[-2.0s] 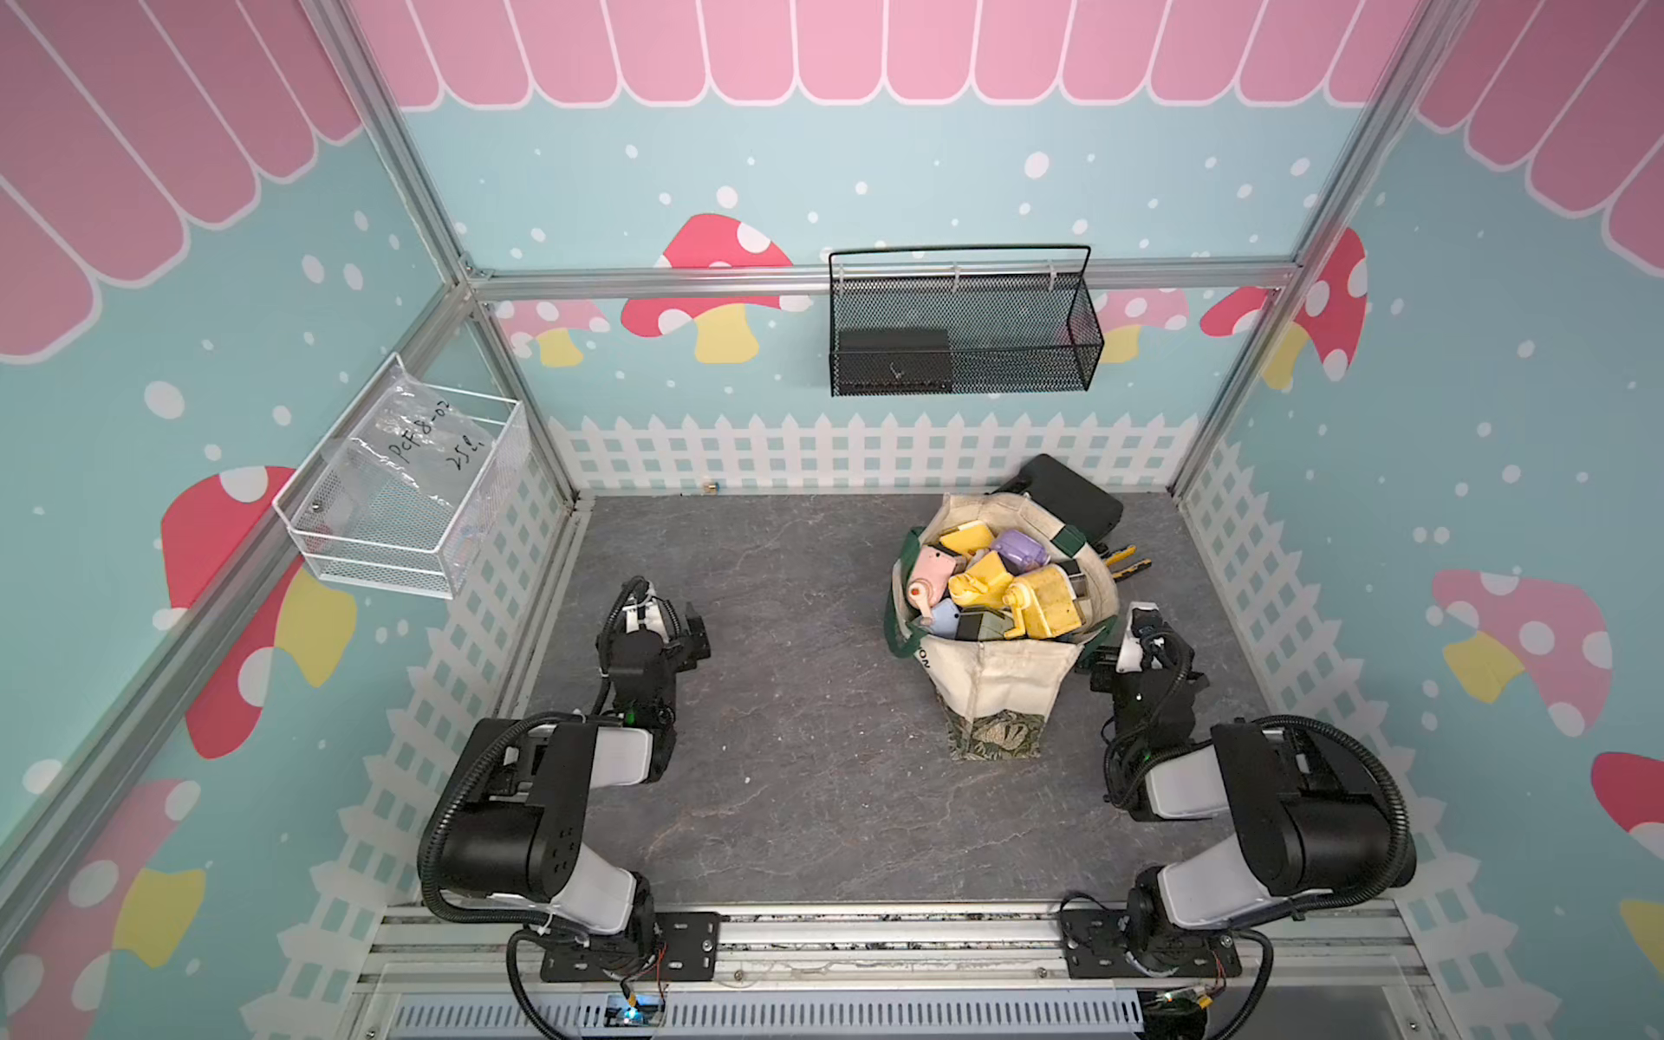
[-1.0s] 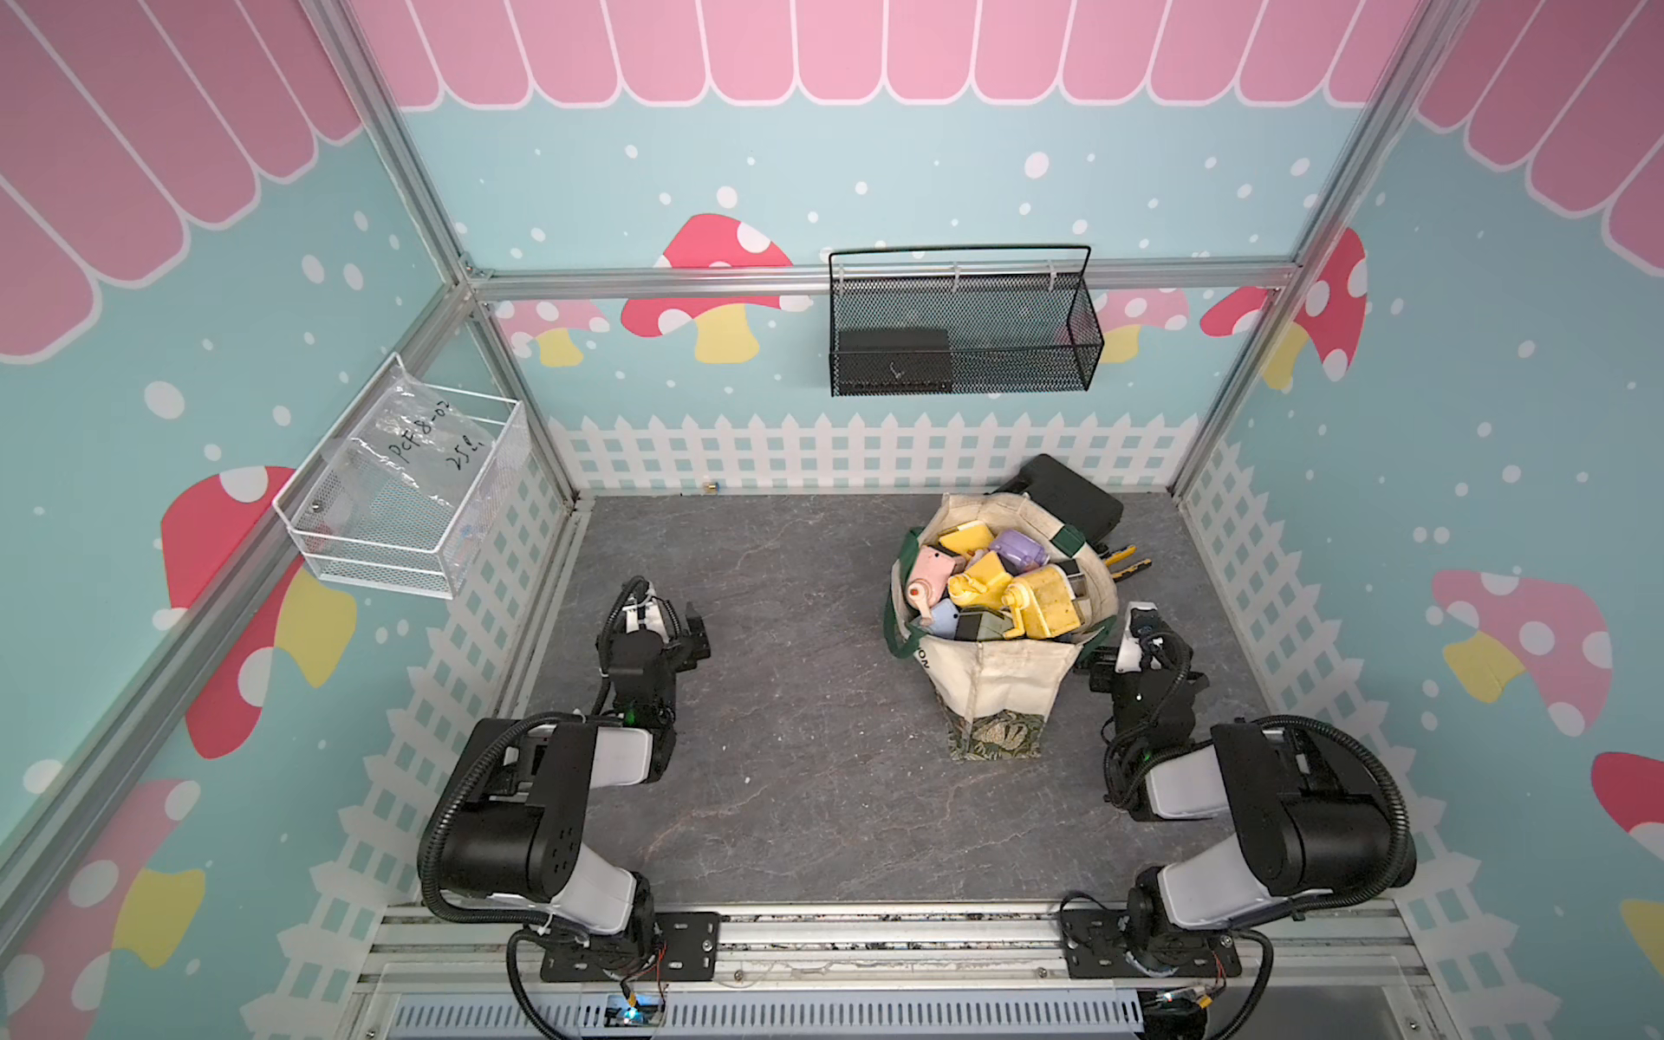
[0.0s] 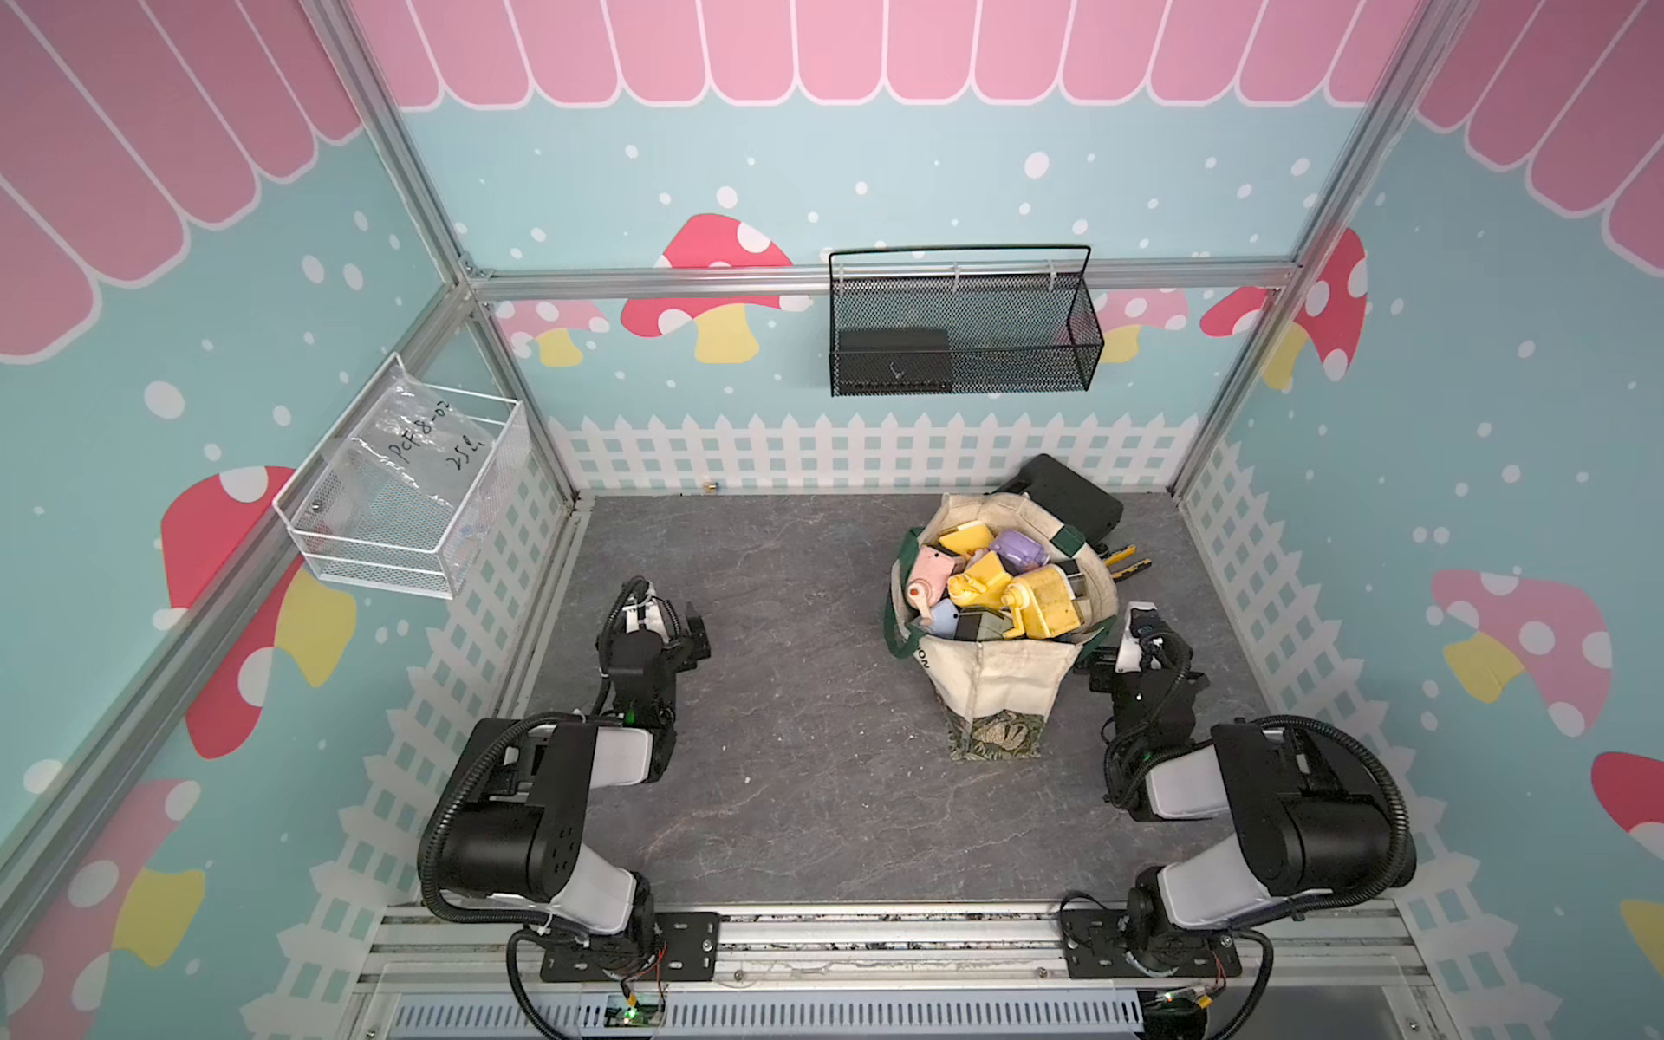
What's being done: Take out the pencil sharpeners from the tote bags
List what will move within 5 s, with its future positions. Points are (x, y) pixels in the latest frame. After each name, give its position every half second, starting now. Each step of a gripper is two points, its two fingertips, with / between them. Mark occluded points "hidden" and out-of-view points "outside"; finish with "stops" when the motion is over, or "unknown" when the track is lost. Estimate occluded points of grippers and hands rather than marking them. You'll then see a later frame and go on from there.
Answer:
cream tote bag with green handles: (1001, 619) (1001, 619) (993, 624) (993, 624) (993, 624) (993, 624) (914, 639) (832, 653) (801, 653) (787, 654) (758, 659)
yellow pencil sharpener with clear drawer: (1045, 603) (1045, 603) (1032, 611) (1032, 611) (1032, 611) (1032, 611) (953, 630) (874, 647) (843, 645) (825, 651) (787, 667)
yellow pencil sharpener with black face: (980, 582) (980, 582) (972, 590) (972, 590) (972, 590) (972, 590) (891, 605) (811, 619) (779, 621) (769, 621) (747, 621)
robot's left gripper: (629, 619)/(690, 607) (602, 611)/(665, 586) (708, 567)/(747, 547) (859, 578)/(904, 572) (865, 597)/(903, 596) (883, 594)/(883, 594) (833, 606)/(833, 606) (711, 627)/(711, 627) (681, 634)/(681, 634) (664, 609)/(664, 609) (649, 603)/(649, 603)
robot's right gripper: (1090, 622)/(1159, 627) (1110, 614)/(1180, 623) (1142, 581)/(1208, 594) (1098, 598)/(1156, 604) (1110, 592)/(1171, 594) (1114, 595)/(1175, 596) (1073, 597)/(1119, 598) (976, 609)/(1007, 603) (897, 618)/(922, 612) (878, 629)/(879, 628) (832, 667)/(842, 661)

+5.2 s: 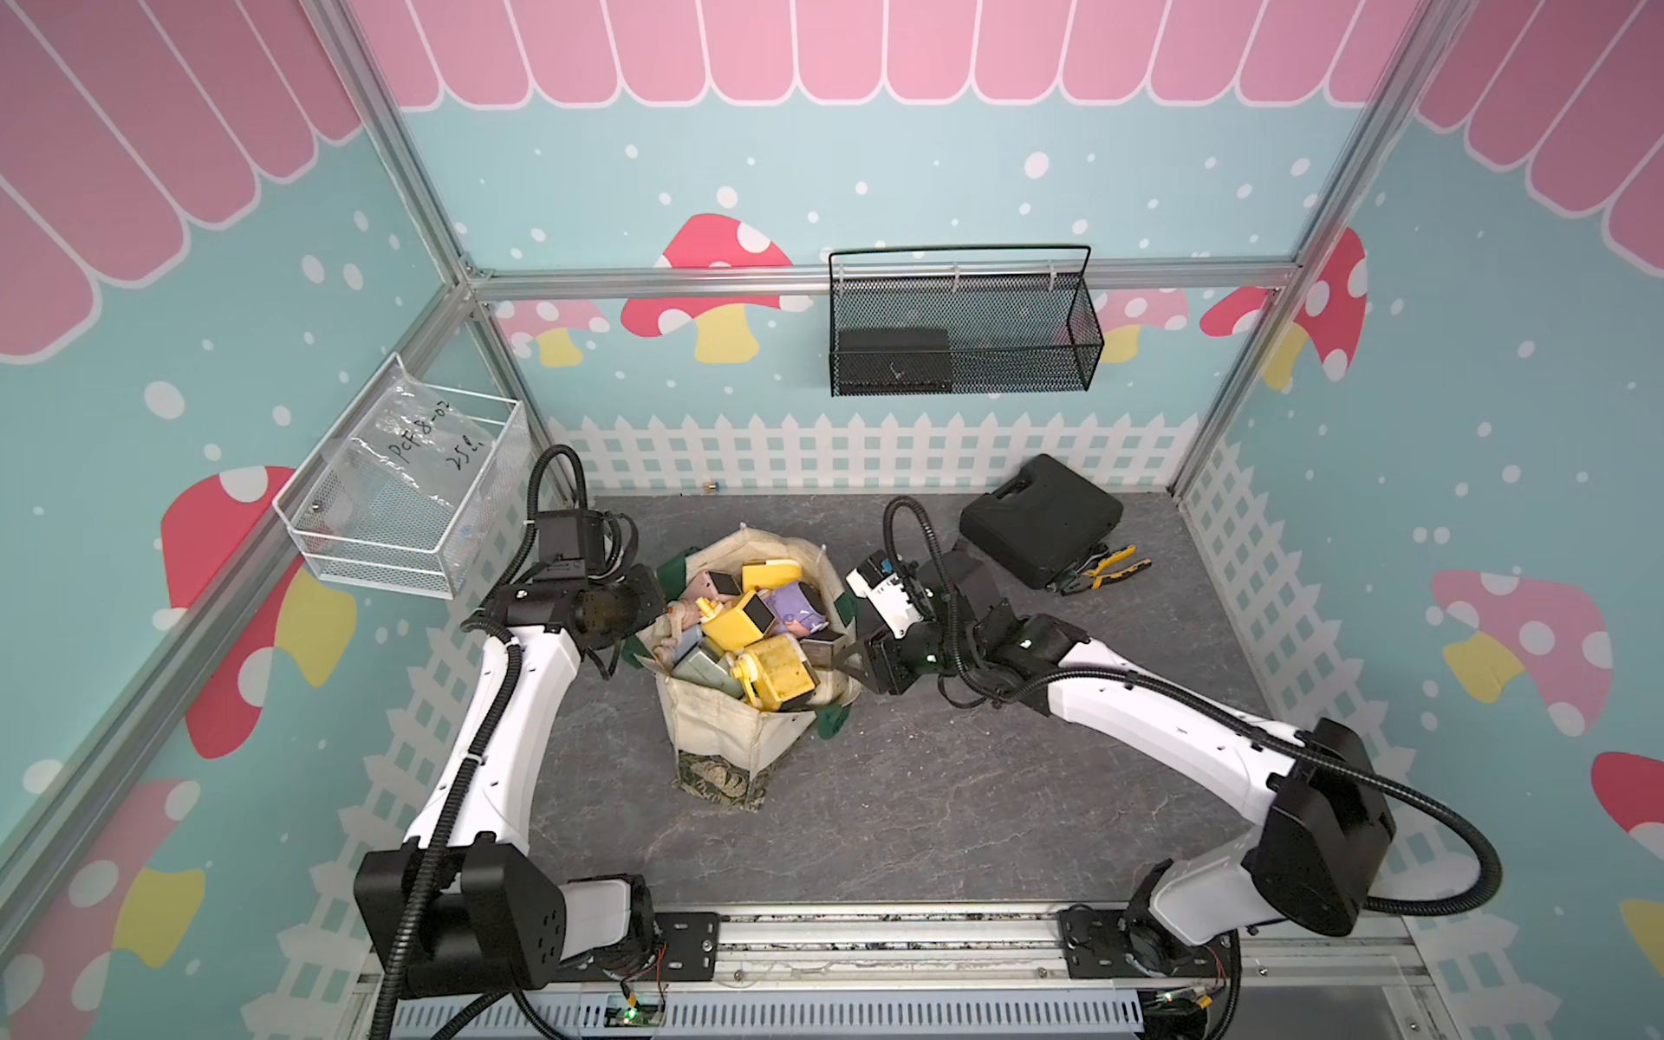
yellow pencil sharpener with clear drawer: (772, 673) (780, 676) (782, 676) (781, 678) (788, 685) (801, 691) (804, 695) (803, 697) (811, 686) (872, 593) (924, 542)
robot's right gripper: (834, 662)/(857, 645) (796, 639)/(813, 603) (784, 665)/(782, 614) (784, 686)/(771, 637) (794, 716)/(778, 664) (814, 726)/(800, 668) (810, 733)/(796, 678) (808, 738)/(794, 692) (814, 725)/(809, 696) (828, 637)/(837, 603) (931, 561)/(959, 552)

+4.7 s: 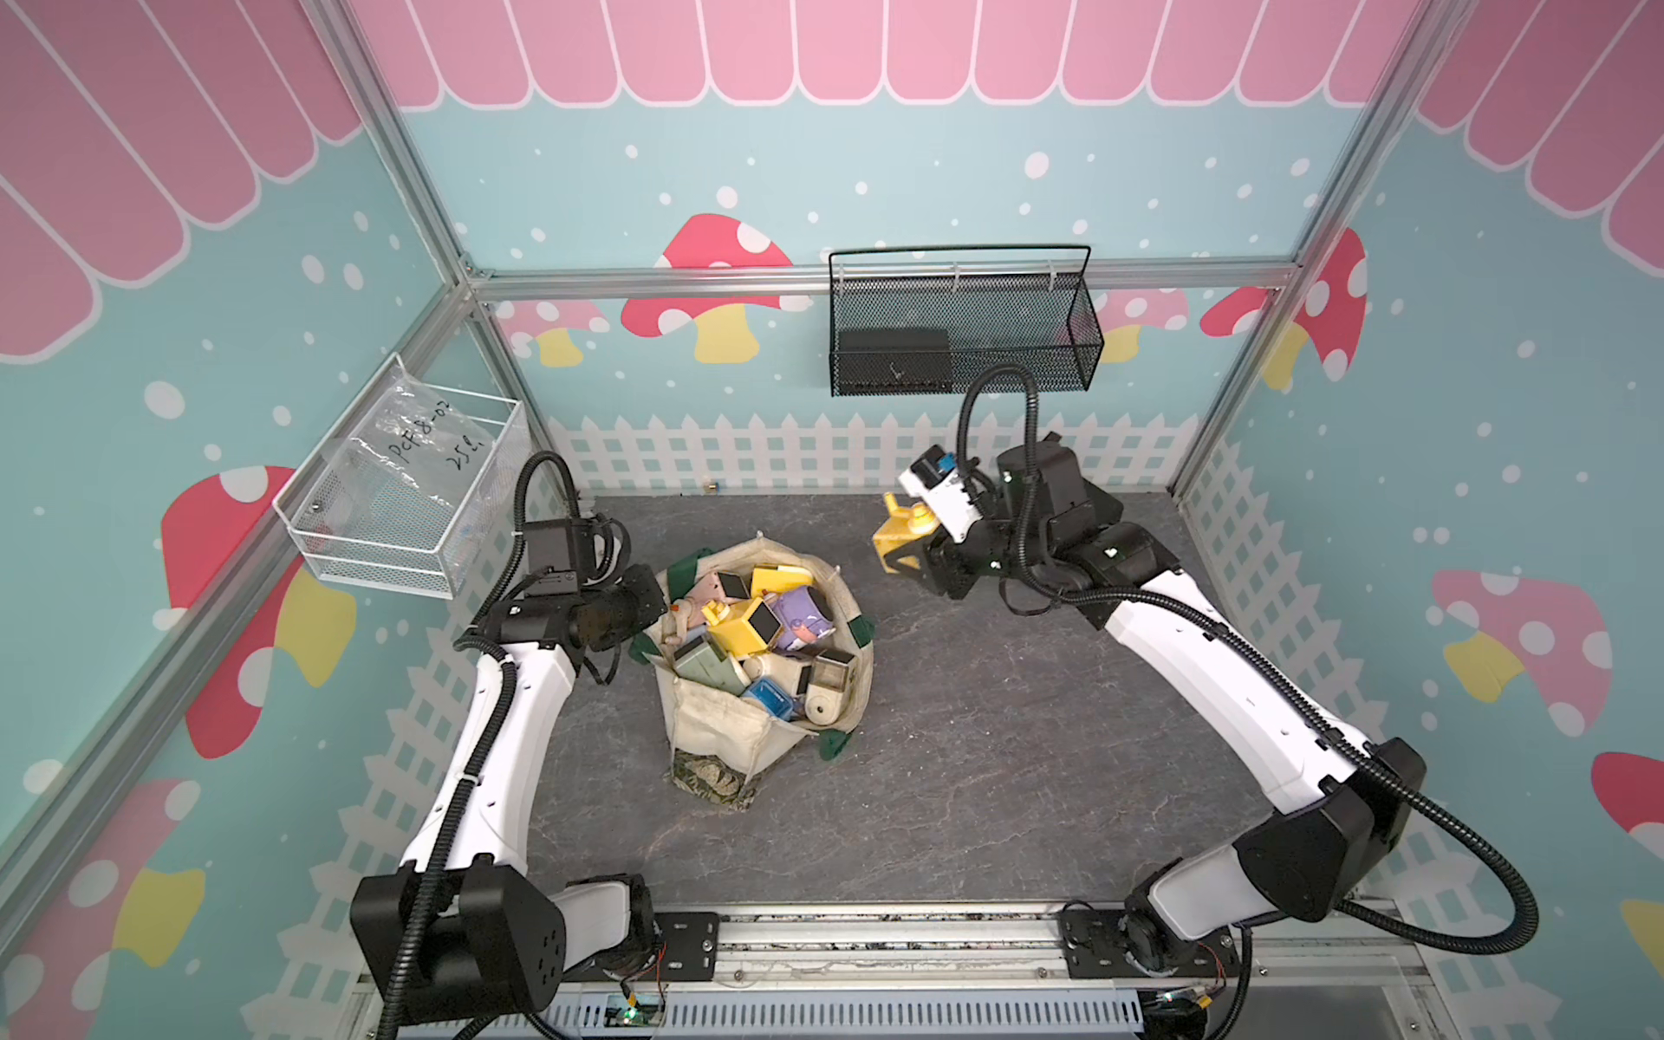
yellow pencil sharpener with clear drawer: (910, 536) (933, 546) (932, 554) (923, 562) (920, 567) stops
robot's right gripper: (885, 560)/(906, 537) (927, 570)/(954, 563) (912, 563)/(938, 557) (909, 576)/(936, 570) (907, 584)/(933, 578) (899, 585)/(929, 579) (898, 585)/(927, 580) (894, 593)/(920, 588) stops

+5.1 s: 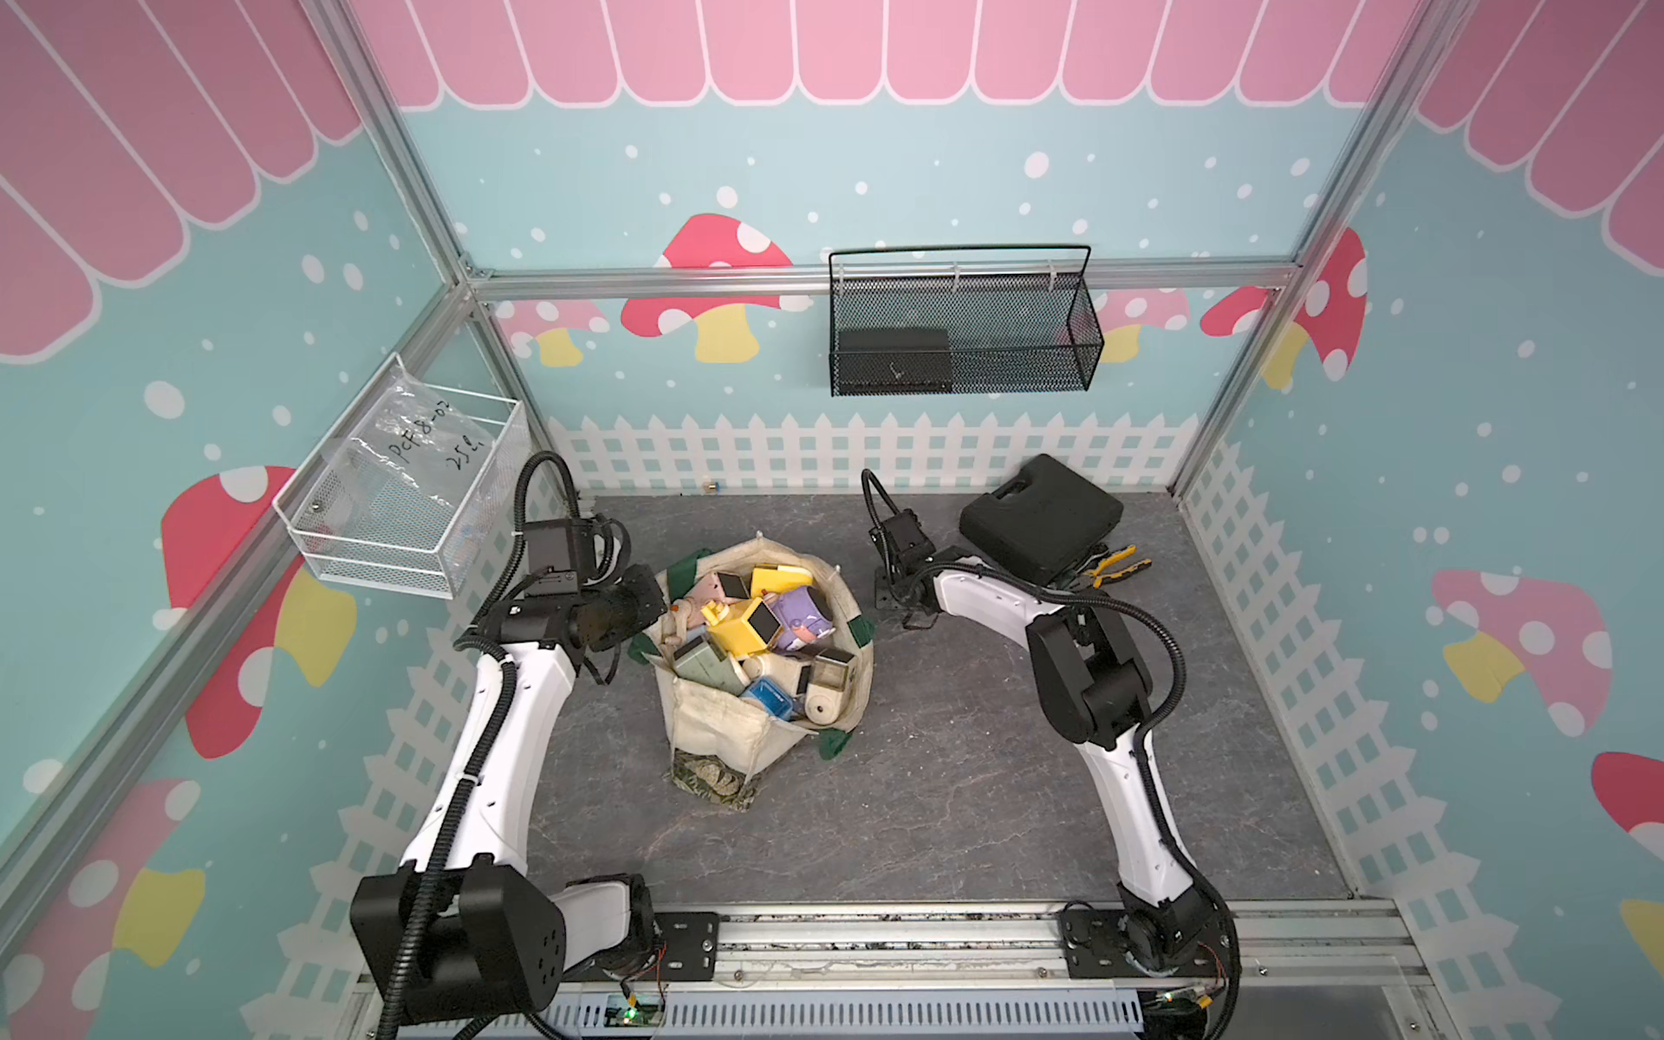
yellow pencil sharpener with black face: (744, 627) (744, 627) (744, 627) (744, 627) (744, 627) (744, 627) (744, 627) (736, 627) (779, 656) (800, 673) (808, 686)
robot's right gripper: (887, 592)/(915, 593) (891, 597)/(925, 597) (880, 606)/(930, 601) (906, 613)/(966, 598) (935, 590)/(976, 568) (780, 615)/(799, 584) (731, 622)/(759, 589) (736, 635)/(753, 612) (793, 676)/(809, 647) (811, 703)/(831, 667) (826, 691)/(858, 640)

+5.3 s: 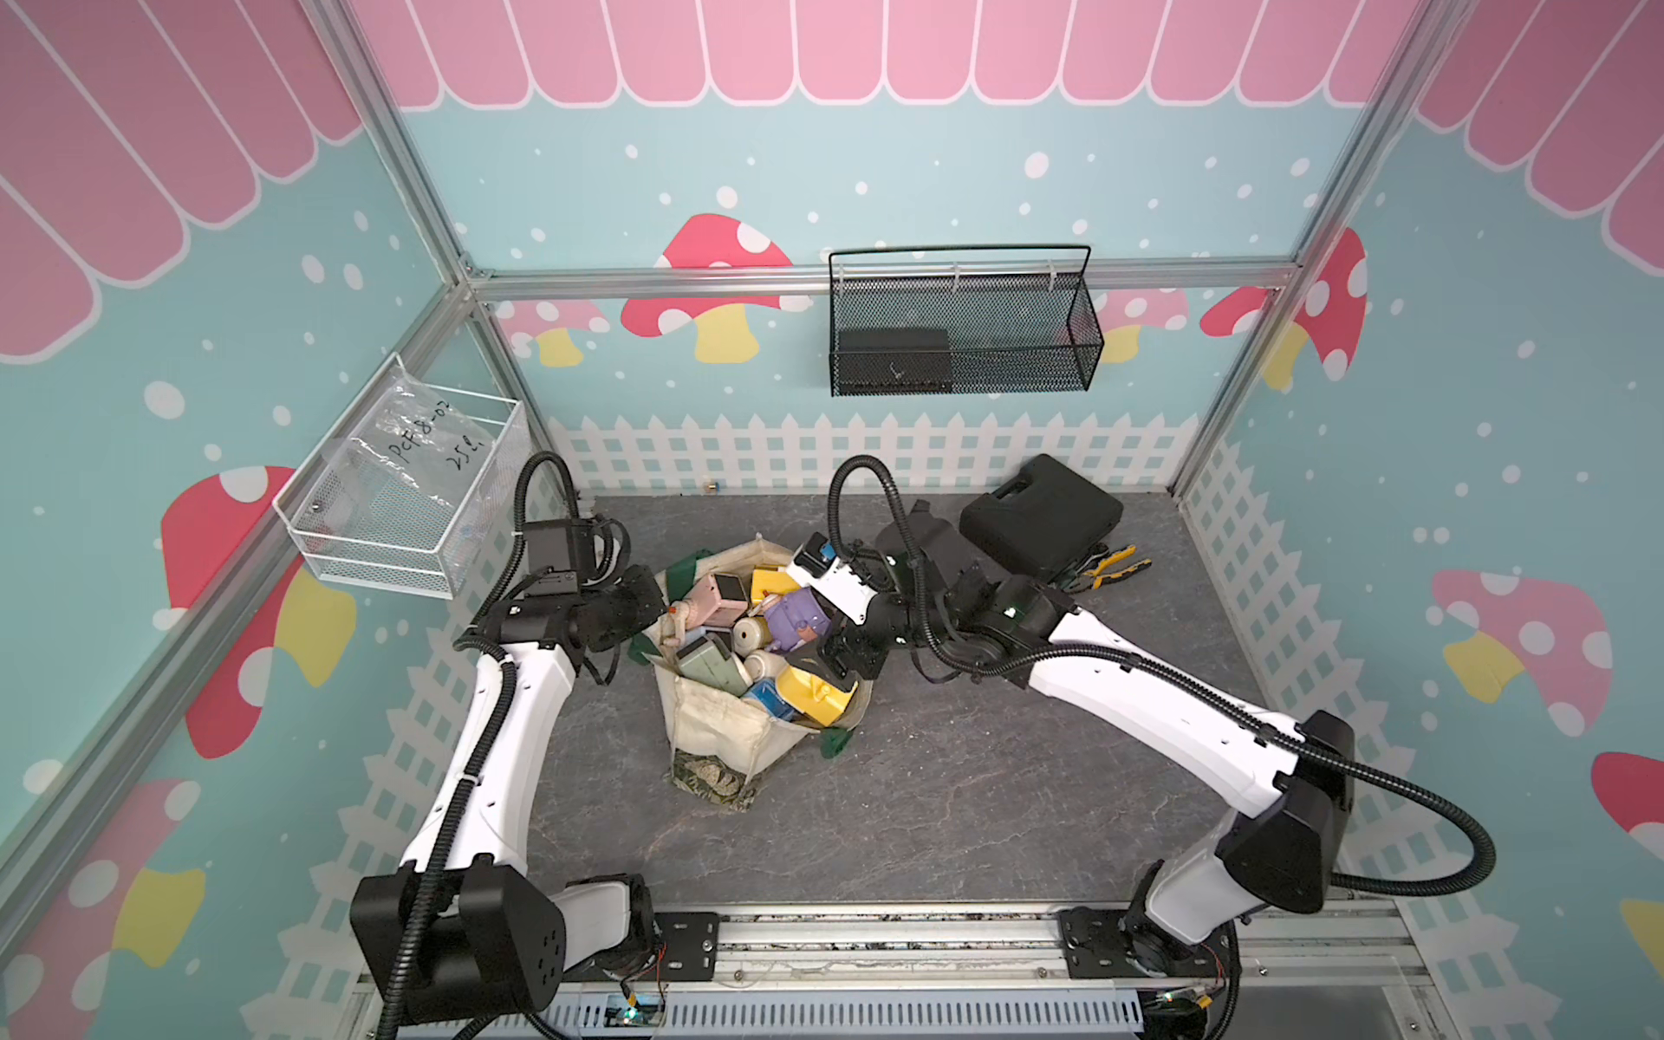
yellow pencil sharpener with black face: (814, 694) (816, 694) (821, 691) (857, 655) (903, 608) (922, 591) (941, 574) stops
robot's right gripper: (790, 659)/(821, 604) (791, 686)/(817, 641) (803, 690)/(819, 661) (823, 664)/(841, 634) (941, 602)/(970, 587) (950, 590)/(980, 584) (929, 557)/(957, 553) (932, 566)/(960, 563) (926, 574)/(966, 569) (924, 564)/(966, 558) (932, 548)/(968, 542)

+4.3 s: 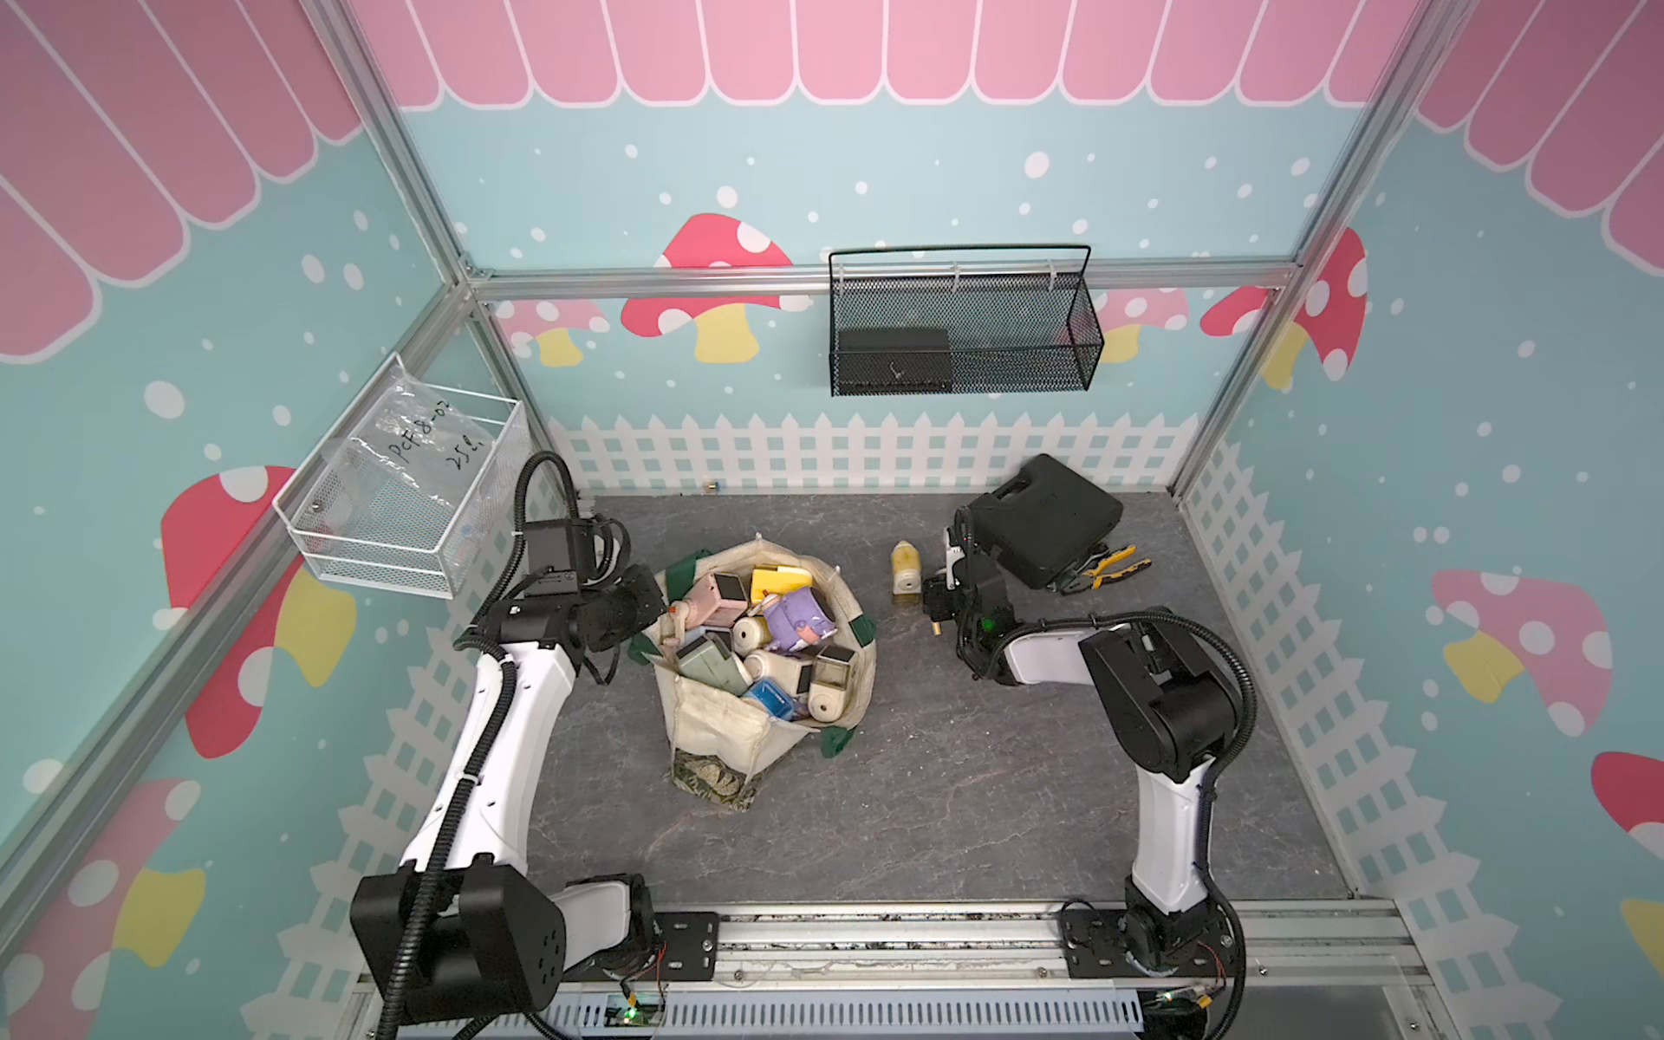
cream tote bag with green handles: (757, 666) (757, 666) (757, 666) (757, 666) (757, 666) (757, 666) (757, 666) (753, 661) (734, 647) (714, 635) (710, 637)
robot's left gripper: (656, 599)/(656, 599) (656, 599)/(656, 599) (656, 599)/(656, 599) (656, 599)/(656, 599) (656, 599)/(656, 599) (656, 599)/(656, 599) (656, 599)/(656, 599) (659, 579)/(659, 579) (668, 540)/(668, 540) (667, 520)/(667, 520) (664, 520)/(664, 520)
robot's right gripper: (926, 573)/(966, 568) (922, 561)/(964, 555) (948, 563)/(988, 557) (939, 595)/(969, 590) (928, 574)/(954, 570) (923, 577)/(958, 571) (920, 555)/(949, 544) (853, 643)/(877, 621) (839, 673)/(856, 659) (806, 696)/(812, 690) (813, 697)/(838, 662)

